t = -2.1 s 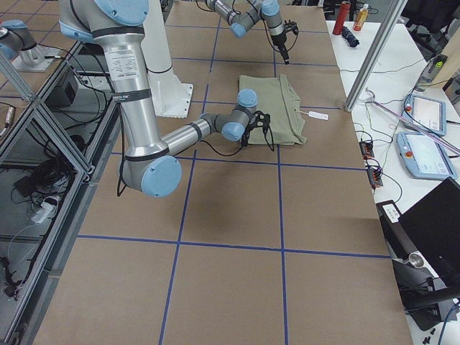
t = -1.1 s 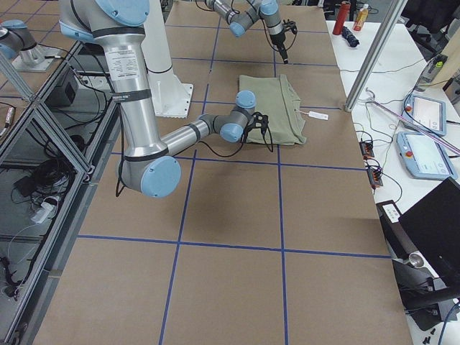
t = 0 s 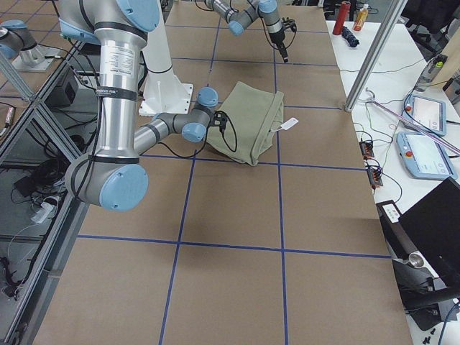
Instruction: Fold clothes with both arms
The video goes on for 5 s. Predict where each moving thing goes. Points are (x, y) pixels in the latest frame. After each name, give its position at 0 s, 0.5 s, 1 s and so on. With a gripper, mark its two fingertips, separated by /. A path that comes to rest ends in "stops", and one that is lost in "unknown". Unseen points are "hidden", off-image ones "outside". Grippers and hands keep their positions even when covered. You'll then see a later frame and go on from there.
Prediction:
olive green shirt: (247, 123) (237, 126) (228, 128) (219, 131) (219, 131) (219, 131) (219, 131) (223, 128) (236, 121) (251, 114) (261, 109)
robot's left gripper: (282, 55)/(286, 63) (282, 54)/(285, 62) (269, 62)/(271, 70) (239, 78)/(243, 85) (228, 85)/(232, 92) (227, 88)/(231, 94) (229, 92)/(230, 93) (237, 89)/(237, 89) (257, 79)/(257, 80) (279, 79)/(279, 79) (297, 85)/(297, 85)
robot's right gripper: (200, 136)/(200, 136) (168, 131)/(168, 134) (182, 118)/(180, 132) (213, 109)/(211, 127) (219, 108)/(216, 126) (220, 109)/(217, 127) (220, 109)/(217, 127) (220, 109)/(217, 127) (222, 109)/(219, 127) stops

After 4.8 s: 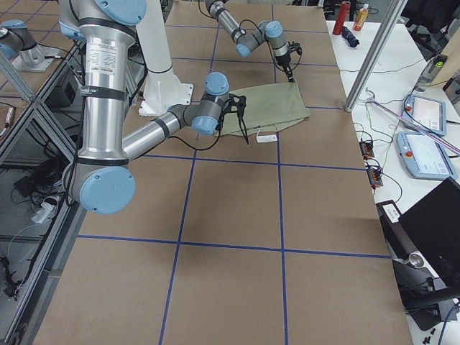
robot's left gripper: (291, 82)/(291, 82) (304, 89)/(305, 89) (308, 87)/(310, 90) (307, 77)/(311, 84) (295, 69)/(298, 75) (285, 59)/(288, 65) (279, 58)/(282, 64) (275, 61)/(277, 67) stops
robot's right gripper: (224, 109)/(221, 127) (225, 112)/(222, 130) (226, 112)/(223, 130) (230, 114)/(227, 132) (235, 115)/(234, 131) (235, 107)/(236, 120) (231, 109)/(235, 120) (225, 112)/(230, 122) (223, 117)/(226, 124) stops

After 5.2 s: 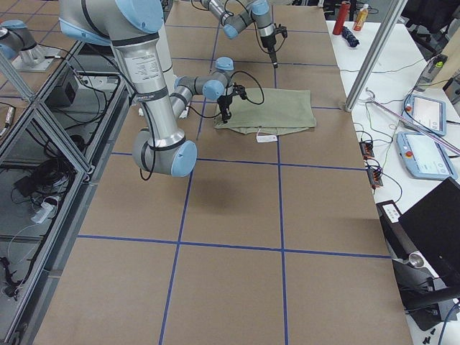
robot's right gripper: (224, 120)/(225, 123) (224, 123)/(225, 124) (225, 124)/(225, 124) (224, 130)/(224, 130) (223, 134)/(223, 135) (231, 122)/(234, 130) (247, 115)/(252, 126) (263, 123)/(269, 134) (267, 124)/(273, 135) (268, 126)/(274, 137) (271, 129)/(277, 139)

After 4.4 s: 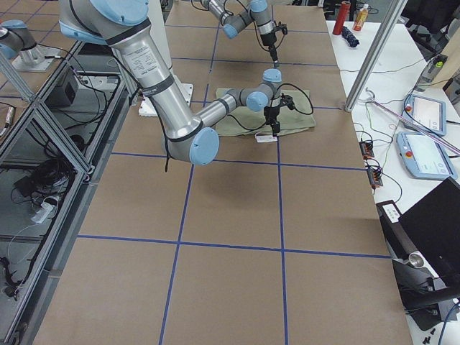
robot's left gripper: (276, 62)/(277, 67) (276, 62)/(278, 67) (276, 63)/(277, 68) (276, 63)/(277, 68) (276, 63)/(277, 68) (276, 63)/(277, 68) (276, 63)/(277, 68) (276, 63)/(277, 68) (275, 63)/(277, 69) (261, 73)/(263, 78) (237, 82)/(241, 85)
robot's right gripper: (268, 125)/(274, 136) (270, 128)/(276, 139) (275, 134)/(282, 145) (281, 130)/(288, 141) (288, 122)/(295, 133) (288, 126)/(295, 137) (289, 128)/(296, 138) (296, 134)/(303, 145) (298, 131)/(305, 142) (289, 126)/(296, 138) (267, 119)/(272, 133)

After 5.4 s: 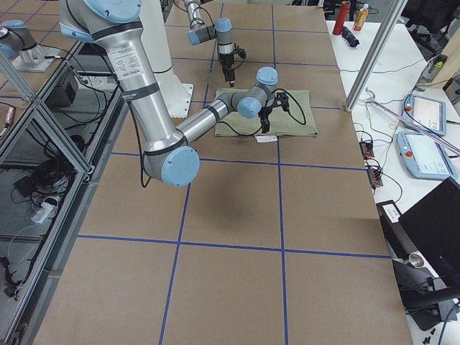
robot's left gripper: (228, 83)/(232, 88) (222, 86)/(226, 92) (221, 88)/(225, 94) (221, 90)/(224, 94) (220, 91)/(223, 95) (221, 93)/(222, 95) (221, 93)/(221, 93) stops
robot's right gripper: (261, 118)/(264, 132) (258, 119)/(262, 134) (258, 119)/(261, 134) (258, 119)/(261, 134) (258, 120)/(261, 134) (258, 120)/(261, 134) (254, 119)/(256, 134) (240, 111)/(237, 125) (225, 114)/(216, 125) (222, 121)/(210, 131) (220, 122)/(208, 131)

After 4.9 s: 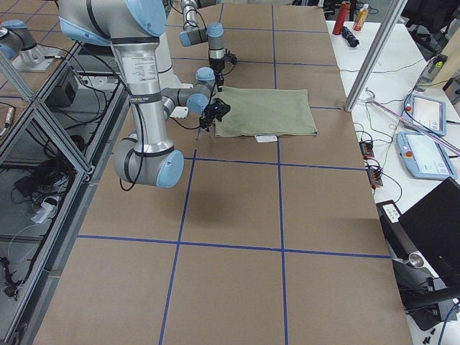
olive green shirt: (264, 112) (264, 112) (264, 112) (264, 112) (264, 112) (264, 112) (263, 112) (263, 112) (255, 110) (246, 107) (244, 107)
robot's left gripper: (220, 92)/(220, 92) (220, 92)/(220, 92) (220, 92)/(220, 92) (219, 92)/(219, 93) (219, 92)/(219, 93) (219, 92)/(219, 93) (219, 92)/(219, 93) (219, 92)/(219, 93) (217, 89)/(218, 89) (205, 80)/(205, 80) (197, 73)/(197, 74)
robot's right gripper: (220, 122)/(208, 131) (220, 117)/(209, 126) (221, 119)/(210, 128) (222, 121)/(210, 129) (221, 121)/(210, 130) (220, 123)/(212, 129) (218, 123)/(214, 126) (218, 120)/(218, 121) (218, 112)/(217, 113) (204, 98)/(204, 99) (196, 96)/(195, 96)

